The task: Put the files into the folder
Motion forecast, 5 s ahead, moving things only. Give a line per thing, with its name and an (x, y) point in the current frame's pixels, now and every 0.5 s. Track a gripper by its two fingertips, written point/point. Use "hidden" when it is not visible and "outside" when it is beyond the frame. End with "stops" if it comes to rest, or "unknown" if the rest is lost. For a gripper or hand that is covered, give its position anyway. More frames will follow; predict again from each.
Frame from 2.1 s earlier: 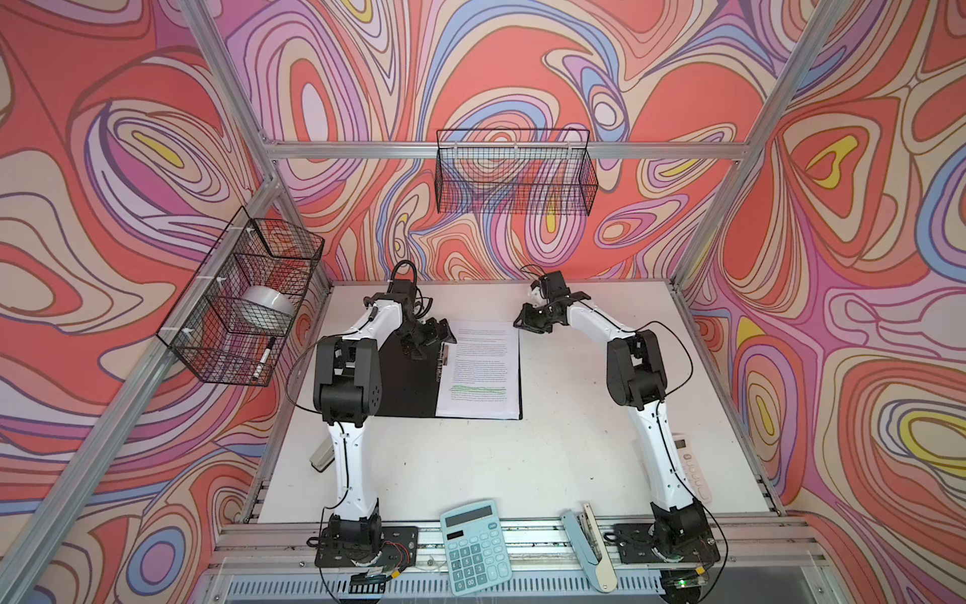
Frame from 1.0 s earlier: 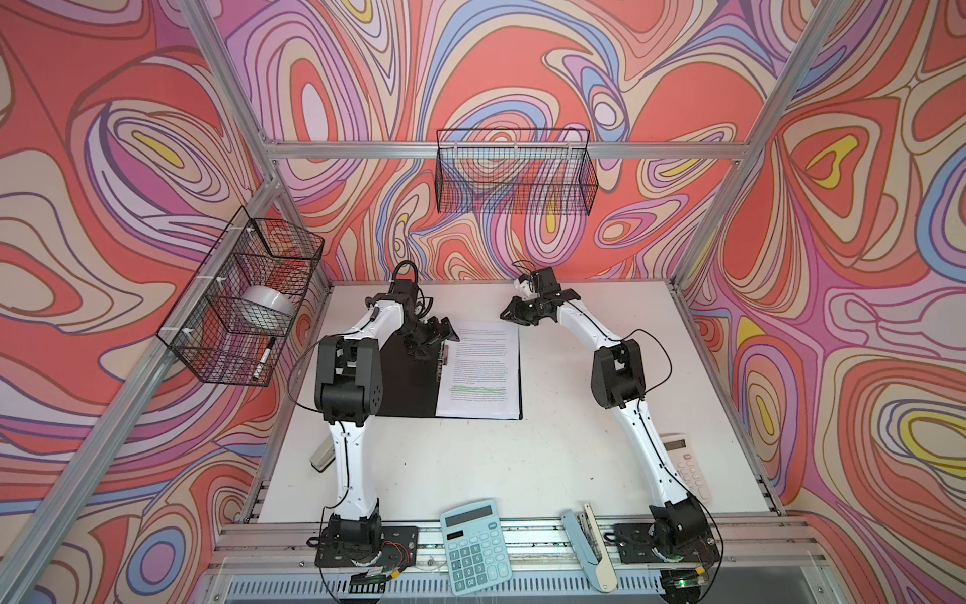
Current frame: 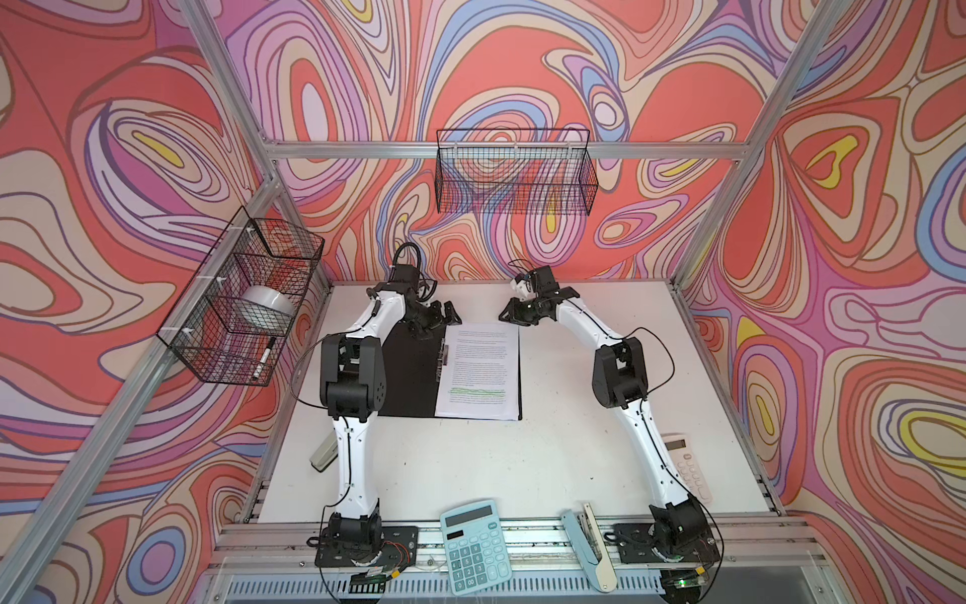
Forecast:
robot's left gripper: (434, 336)/(461, 323) (439, 335)/(465, 323) (446, 340)/(470, 327) (448, 342)/(471, 329) (451, 342)/(473, 328) (456, 341)/(476, 326) (409, 345)/(436, 328) (417, 380)/(440, 358) (437, 384)/(459, 364) (437, 381)/(462, 364) (448, 378)/(472, 360)
robot's right gripper: (500, 317)/(506, 319) (511, 293)/(517, 295) (509, 305)/(516, 307) (510, 304)/(517, 306) (510, 307)/(517, 309) (511, 307)/(518, 309) (524, 356)/(531, 360) (519, 352)/(527, 357) (527, 345)/(534, 351) (524, 347)/(531, 352) (531, 339)/(537, 345)

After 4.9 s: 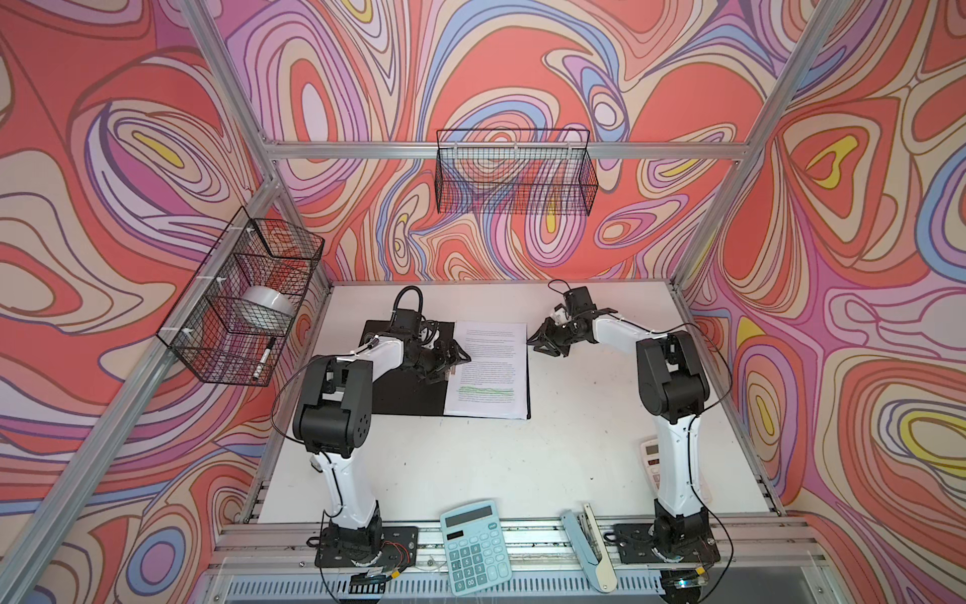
blue folder with black interior: (444, 368) (463, 367) (475, 368) stops
printed white paper sheets: (489, 370) (509, 368) (524, 362) stops
robot's left gripper: (445, 377)/(470, 361) (465, 377)/(489, 359) (482, 375)/(505, 355) (464, 380)/(494, 366) (413, 362)/(447, 361) stops
robot's right gripper: (528, 342)/(534, 348) (541, 330)/(548, 336) (549, 329)/(557, 335) (538, 321)/(546, 324) (486, 340)/(493, 340) (479, 350)/(485, 349) (477, 352)/(482, 351) (477, 353)/(481, 352) (479, 355)/(483, 354) (478, 359)/(482, 358) (481, 362)/(482, 362)

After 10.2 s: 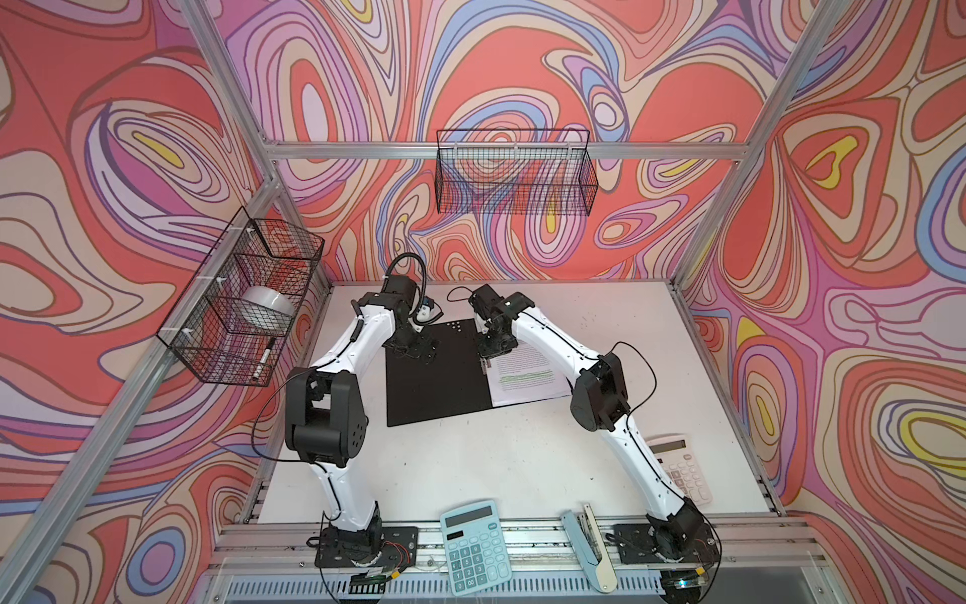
blue folder with black interior: (478, 367) (478, 367) (478, 367) (478, 367) (479, 367) (487, 365) (495, 365) stops
printed white paper sheets: (524, 358) (524, 358) (524, 358) (524, 358) (525, 358) (532, 356) (539, 356) stops
robot's left gripper: (401, 346)/(433, 359) (387, 360)/(421, 365) (382, 367)/(416, 365) (386, 378)/(420, 372) (389, 377)/(421, 371) (398, 376)/(429, 367) (405, 376)/(434, 363) stops
robot's right gripper: (485, 355)/(494, 352) (538, 313)/(547, 314) (557, 320)/(565, 323) (558, 328)/(566, 332) (557, 341)/(565, 346) (558, 346)/(566, 350) (563, 349)/(572, 352) (567, 349)/(577, 352) (571, 341)/(583, 345) (569, 346)/(581, 350) (569, 347)/(581, 352)

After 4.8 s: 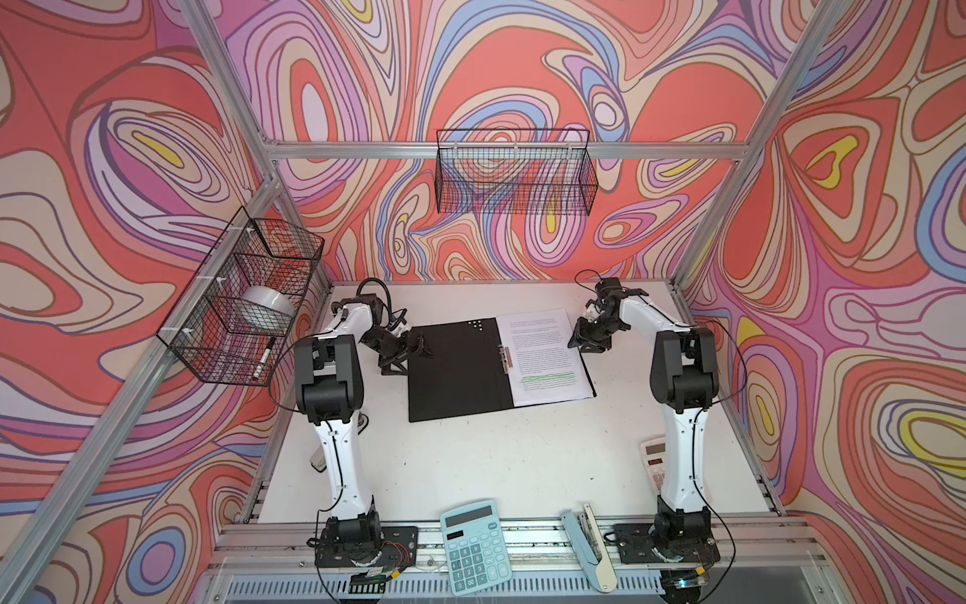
blue folder with black interior: (498, 365) (500, 362) (502, 358) (519, 355) (516, 357) (512, 359) (511, 360) stops
printed white paper sheets: (543, 358) (543, 358) (543, 358) (541, 360) (528, 362) (515, 365) (512, 366) hidden hidden hidden hidden
robot's left gripper: (409, 373)/(434, 358) (417, 369)/(439, 351) (426, 347)/(443, 330) (461, 324)/(480, 315) (481, 329)/(500, 320) (496, 336)/(516, 328) (501, 338)/(522, 331) (469, 345)/(496, 343) (387, 358)/(421, 354) (378, 361)/(414, 360) (372, 363)/(408, 363)
robot's right gripper: (568, 347)/(580, 352) (569, 347)/(581, 352) (569, 348)/(581, 353) (567, 352)/(579, 357) (543, 362)/(556, 367) (554, 336)/(566, 342) (539, 345)/(548, 353) (566, 352)/(580, 357) (591, 340)/(609, 342) (607, 353)/(628, 354) (611, 349)/(632, 349)

